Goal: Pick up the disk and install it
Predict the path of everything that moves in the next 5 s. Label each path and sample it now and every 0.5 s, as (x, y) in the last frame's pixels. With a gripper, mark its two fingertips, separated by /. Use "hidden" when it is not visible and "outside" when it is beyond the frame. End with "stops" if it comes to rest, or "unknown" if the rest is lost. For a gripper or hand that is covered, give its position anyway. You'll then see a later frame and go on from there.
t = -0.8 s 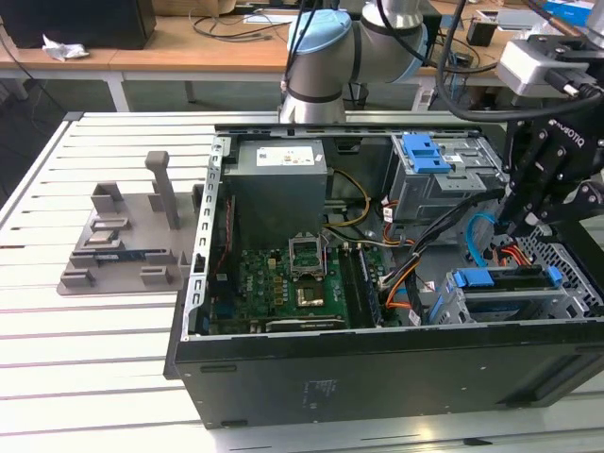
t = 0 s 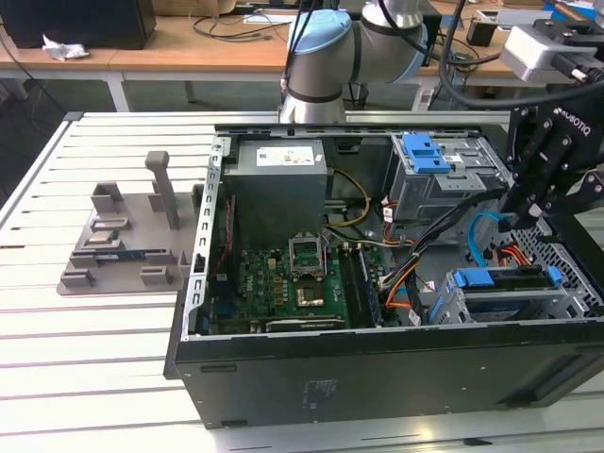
blue SATA cable: (483, 237) (482, 237) (482, 237) (481, 238) (481, 238) (482, 239) (483, 240) (484, 244) (485, 247) stops
gripper: (506, 212)/(516, 226) (501, 213)/(511, 227) (498, 218)/(507, 232) (501, 223)/(504, 227) (501, 223)/(504, 227) (501, 223)/(504, 227) (503, 230)/(505, 235) (505, 238)/(508, 242) (509, 250)/(512, 255) (510, 255)/(513, 260) (510, 258)/(513, 263)

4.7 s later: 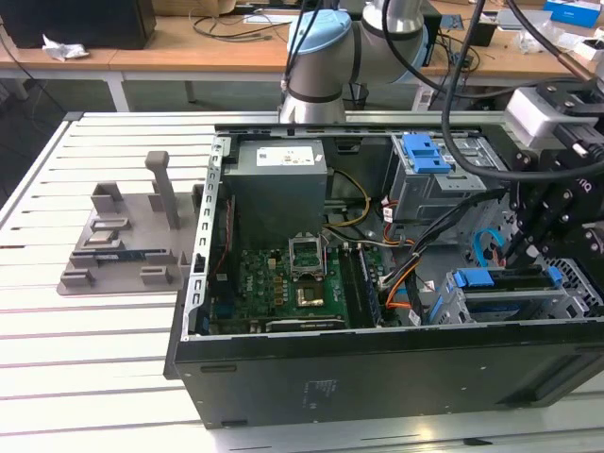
gripper: (511, 256)/(513, 261) (510, 260)/(513, 265) (510, 263)/(513, 267) (509, 265)/(512, 270) (508, 267)/(511, 272) (508, 267)/(511, 272) (528, 242)/(528, 242) (534, 234)/(534, 234) (541, 223)/(542, 224) stops

